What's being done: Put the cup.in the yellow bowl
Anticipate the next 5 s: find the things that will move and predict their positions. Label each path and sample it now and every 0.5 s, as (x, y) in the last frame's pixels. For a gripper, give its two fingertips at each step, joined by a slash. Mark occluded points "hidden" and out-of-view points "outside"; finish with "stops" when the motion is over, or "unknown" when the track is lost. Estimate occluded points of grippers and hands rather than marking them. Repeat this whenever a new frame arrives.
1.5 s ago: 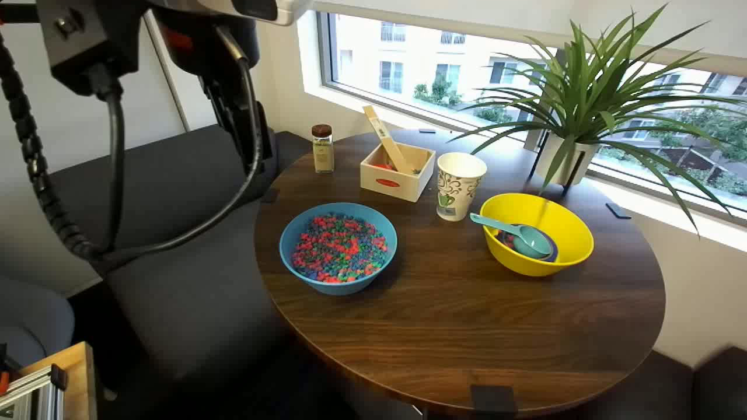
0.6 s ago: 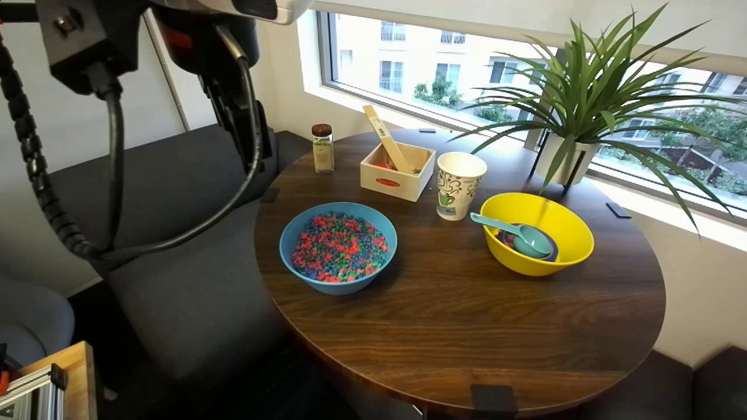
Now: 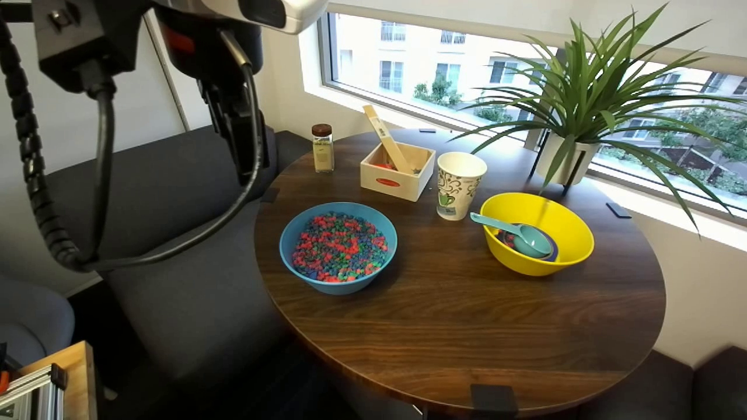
gripper: (251, 183)/(226, 135) (259, 194)/(236, 145) (288, 187)/(273, 136) (379, 156)/(365, 111) (420, 139)/(395, 105) (435, 135)/(409, 101) (456, 158)/(433, 122) (457, 192)/(439, 160) (470, 193)/(453, 162) (471, 196)/(454, 167) (472, 205)/(459, 184)

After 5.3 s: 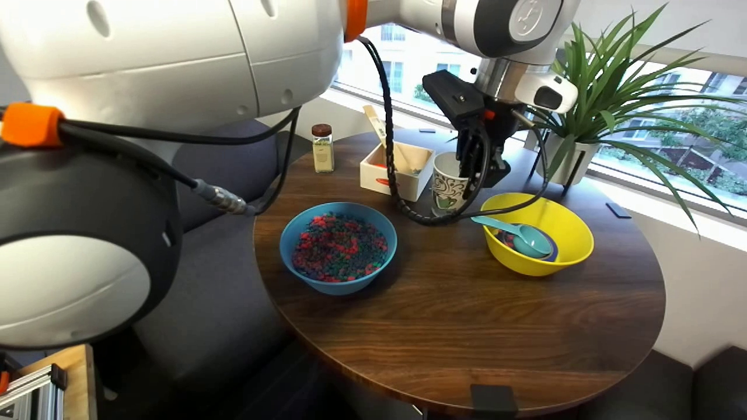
patterned paper cup: (453, 186) (454, 172) (455, 113) (484, 78) (496, 101) (504, 123) (535, 158) (557, 177) (555, 188) (545, 200) (536, 212)
teal measuring spoon: (518, 236) (518, 236) (518, 236) (518, 236) (518, 236) (518, 236) (518, 236) (518, 236) (523, 240) (531, 246) (539, 252)
gripper: (469, 201)/(462, 189) (466, 178)/(466, 177) (466, 115)/(465, 114) (486, 70)/(486, 69) (504, 101)/(504, 99) (500, 123)/(500, 122) (532, 166)/(533, 165) (559, 184)/(560, 183) (542, 194)/(542, 193) (529, 206)/(529, 205) (533, 219)/(534, 218)

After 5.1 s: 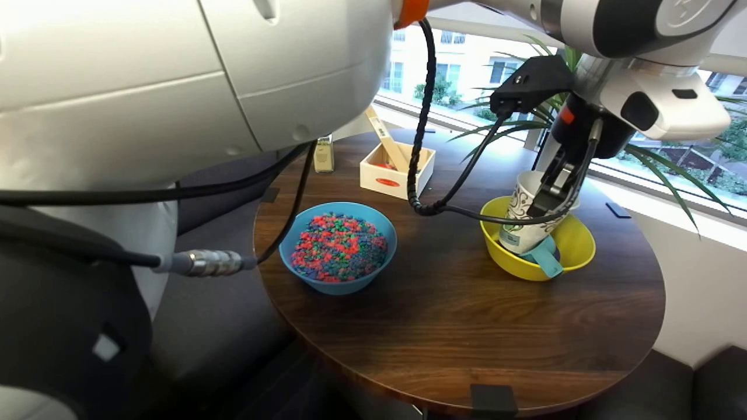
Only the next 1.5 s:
patterned paper cup: (535, 213) (523, 211) (512, 209) (503, 208)
gripper: (534, 218)/(535, 217) (529, 212)/(530, 210) (527, 216)/(537, 195) (540, 166)/(557, 129)

